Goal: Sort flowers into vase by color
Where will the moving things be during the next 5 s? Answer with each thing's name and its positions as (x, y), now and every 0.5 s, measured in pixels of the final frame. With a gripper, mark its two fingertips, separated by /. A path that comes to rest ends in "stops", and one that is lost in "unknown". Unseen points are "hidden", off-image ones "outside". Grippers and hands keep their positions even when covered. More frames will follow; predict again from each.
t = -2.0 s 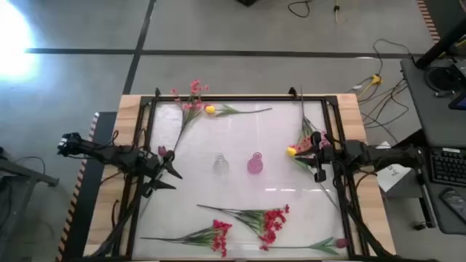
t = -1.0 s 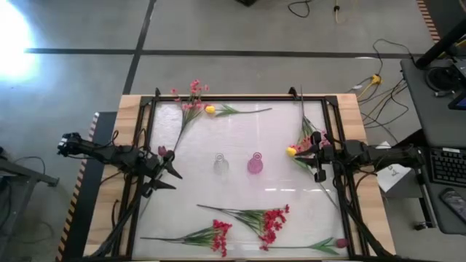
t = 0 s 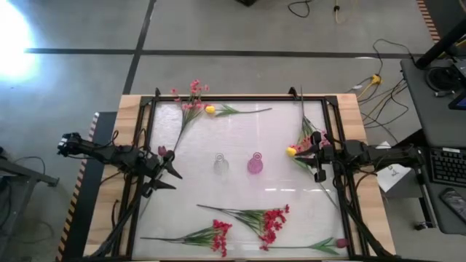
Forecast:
yellow tulip: (309, 172) (309, 172) (309, 172) (309, 172) (309, 172) (309, 172) (303, 167) (281, 133) (267, 132) (259, 132) (259, 132)
robot's right gripper: (295, 158)/(295, 156) (295, 158)/(295, 156) (293, 160)/(293, 159) (302, 162)/(303, 161) (302, 165)/(308, 160) (296, 161)/(301, 157) (294, 160)/(294, 160) (280, 122)/(280, 122) (265, 126)/(265, 125) (257, 128)/(257, 127) (257, 127)/(257, 127)

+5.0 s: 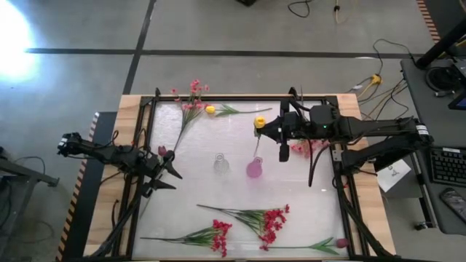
yellow tulip: (258, 132) (264, 130) (261, 140) (262, 148) (267, 147) stops
robot's right gripper: (257, 127)/(257, 127) (264, 124)/(264, 124) (259, 134)/(259, 134) (263, 148)/(263, 140) (289, 155)/(290, 145) (291, 113)/(296, 104) (277, 75)/(282, 68) (240, 98)/(243, 91) (233, 116)/(235, 109) (227, 115)/(229, 108) (229, 109)/(230, 106)

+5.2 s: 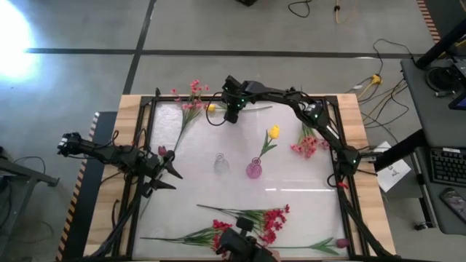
yellow tulip: (234, 109) (238, 103) (242, 97) (247, 104) (254, 130) (254, 132) (247, 139) (248, 141) (249, 144) stops
robot's left gripper: (182, 180)/(176, 189) (182, 180)/(176, 189) (182, 180)/(176, 189) (182, 180)/(176, 189) (182, 180)/(176, 189) (182, 180)/(176, 189) (182, 177)/(176, 186) (179, 175)/(172, 183) (163, 164)/(155, 174) (165, 176)/(157, 187) (207, 195)/(200, 205)
robot's right gripper: (230, 106)/(230, 106) (223, 88)/(223, 88) (240, 78)/(240, 78) (253, 119)/(253, 119) (259, 133)/(259, 133) (258, 134)/(258, 134) (251, 140)/(251, 139) (251, 147)/(252, 142) (259, 151)/(260, 140) (266, 140)/(268, 129) (285, 142)/(286, 132)

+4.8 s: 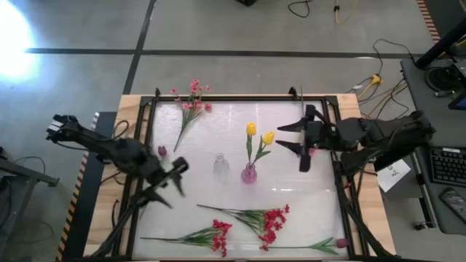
pink flower bunch: (308, 135) (308, 135) (308, 135) (308, 135) (308, 135) (308, 135) (308, 135) (306, 129) (305, 123) (303, 116) (301, 114)
robot's left gripper: (186, 199)/(175, 209) (210, 198)/(208, 208) (204, 206)/(204, 217) (208, 203)/(207, 213) (215, 200)/(214, 210) (202, 188)/(203, 198) (202, 188)/(203, 198) (204, 189)/(204, 199) (203, 189)/(203, 198) (203, 185)/(203, 195) (202, 173)/(202, 182)
robot's right gripper: (277, 138)/(279, 127) (289, 163)/(289, 153) (284, 197)/(285, 188) (285, 212)/(285, 203) (301, 187)/(306, 179) (306, 144)/(314, 141) (303, 121)/(310, 120) (298, 119)/(308, 117) (299, 115)/(300, 115) (297, 108)/(297, 108) (292, 113)/(292, 113)

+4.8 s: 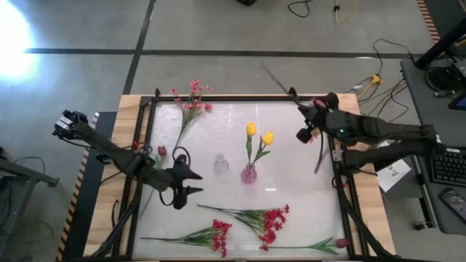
yellow tulip: (250, 146) (250, 146) (251, 146) (253, 146) (248, 147) (250, 146) (250, 145) (249, 147) (246, 150) (244, 152) (243, 153)
pink flower bunch: (304, 109) (296, 120) (303, 104) (306, 90) (275, 110) (262, 120) (260, 120) (256, 125) (251, 131) (246, 138) (242, 141)
robot's left gripper: (202, 179)/(203, 188) (199, 171)/(200, 181) (200, 171)/(201, 180) (202, 168)/(203, 178) (202, 163)/(204, 173) (205, 165)/(207, 175) (204, 164)/(205, 174) (203, 164)/(204, 174) (199, 172)/(200, 182) (198, 172)/(199, 182) (195, 172)/(197, 181)
robot's right gripper: (299, 107)/(299, 106) (286, 123)/(286, 123) (292, 112)/(292, 111) (295, 100)/(295, 100) (269, 125)/(269, 125) (263, 134)/(263, 134) (259, 132)/(259, 132) (256, 135)/(256, 135) (250, 145)/(249, 145) (252, 150)/(249, 151) (250, 160)/(243, 162)

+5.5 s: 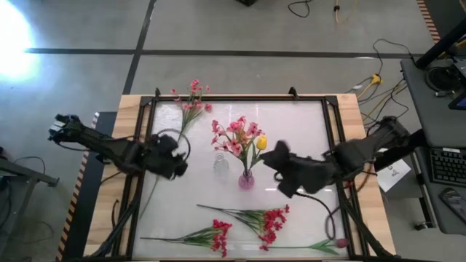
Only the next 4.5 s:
pink flower bunch: (189, 110) (189, 110) (189, 109) (190, 103) (191, 92) (181, 124) (218, 163) (255, 182) (272, 168) (283, 154)
robot's left gripper: (179, 146)/(185, 152) (180, 121)/(188, 123) (181, 120)/(189, 122) (187, 118)/(187, 118) (189, 107)/(189, 107) (180, 151)/(180, 151) (221, 178)/(221, 178) (241, 189)/(241, 189) (239, 179)/(240, 187) (221, 182)/(222, 195)
robot's right gripper: (263, 161)/(259, 156) (287, 165)/(287, 151) (294, 176)/(294, 160) (299, 178)/(298, 163) (290, 188)/(290, 173) (269, 186)/(270, 166) (242, 196)/(241, 172) (237, 192)/(237, 171) (237, 180)/(237, 178) (262, 157)/(262, 157)

